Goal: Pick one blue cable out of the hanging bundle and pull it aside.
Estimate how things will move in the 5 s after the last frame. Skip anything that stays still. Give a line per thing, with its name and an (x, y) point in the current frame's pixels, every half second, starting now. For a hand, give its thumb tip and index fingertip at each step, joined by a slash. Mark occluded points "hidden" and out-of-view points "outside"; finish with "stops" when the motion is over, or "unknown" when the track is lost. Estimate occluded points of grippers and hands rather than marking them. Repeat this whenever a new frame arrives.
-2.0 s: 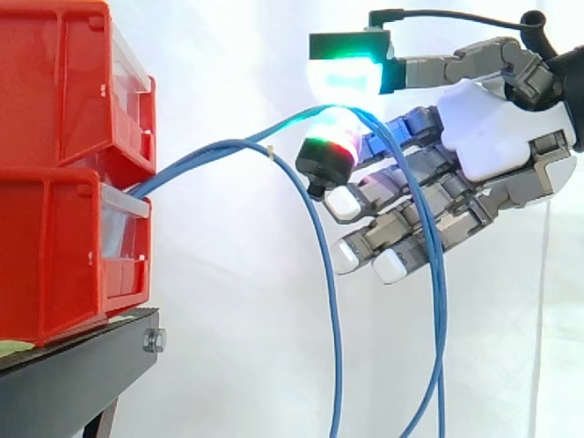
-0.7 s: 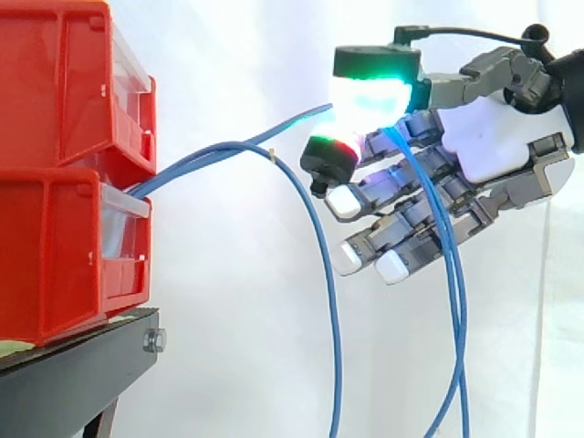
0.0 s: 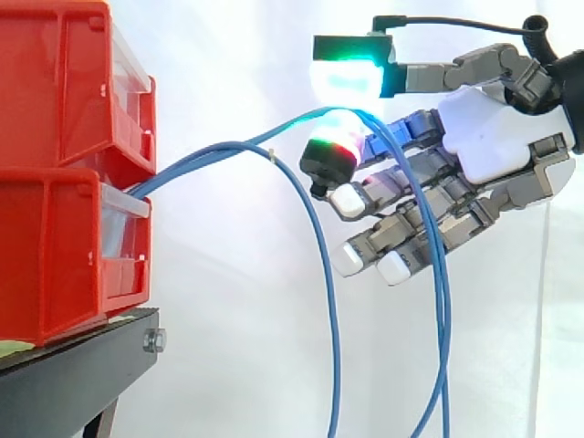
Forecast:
blue cable: (395, 148) (395, 148) (406, 148) (397, 144) (400, 147) (401, 150) (407, 145) (410, 145) (399, 143) (402, 150) (409, 149)
blue cable: (394, 152) (393, 152) (405, 152) (396, 150) (398, 152) (398, 154) (407, 151) (410, 151) (398, 150) (400, 154) (395, 156)
five-fingered robot hand: (343, 94)/(339, 122) (346, 98)/(342, 125) (361, 104)/(347, 120) (352, 75)/(342, 121) (344, 92)/(342, 122) (347, 99)/(348, 127) (349, 87)/(349, 120) (359, 94)/(350, 117) (355, 70)/(345, 120) (343, 98)/(346, 125) (350, 100)/(348, 125)

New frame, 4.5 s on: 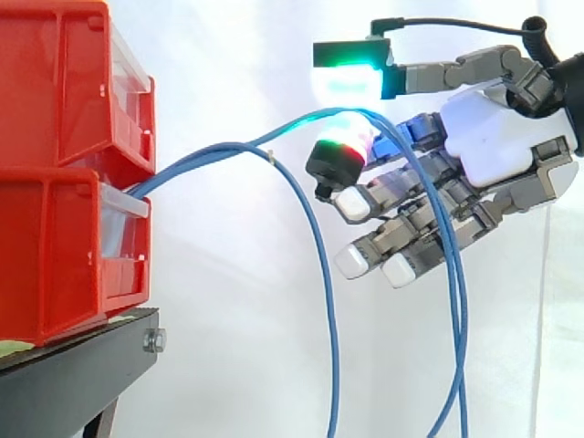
blue cable: (402, 150) (409, 149) (416, 149) (419, 149) (412, 149) (410, 149) (411, 148) (411, 149) (398, 141) (378, 126) (363, 119)
blue cable: (400, 154) (395, 156) (391, 157) (388, 158) (379, 158) (379, 159) (380, 159) (379, 161) (378, 151) (377, 131) (354, 174)
blue cable with tape marker: (307, 203) (304, 204) (302, 205) (301, 205) (300, 204) (301, 204) (301, 204) (300, 205) (309, 227) (326, 262) (215, 313)
clear plastic bin flap: (124, 224) (124, 224) (124, 224) (124, 224) (124, 224) (124, 224) (124, 224) (124, 224) (124, 245) (123, 280) (122, 294)
five-fingered robot hand: (343, 98)/(346, 125) (350, 100)/(348, 125) (356, 102)/(349, 125) (360, 103)/(350, 125) (353, 84)/(347, 125) (349, 90)/(346, 125) (347, 90)/(347, 124) (346, 95)/(349, 127) (371, 90)/(373, 118) (414, 71)/(412, 100) (430, 70)/(423, 98)

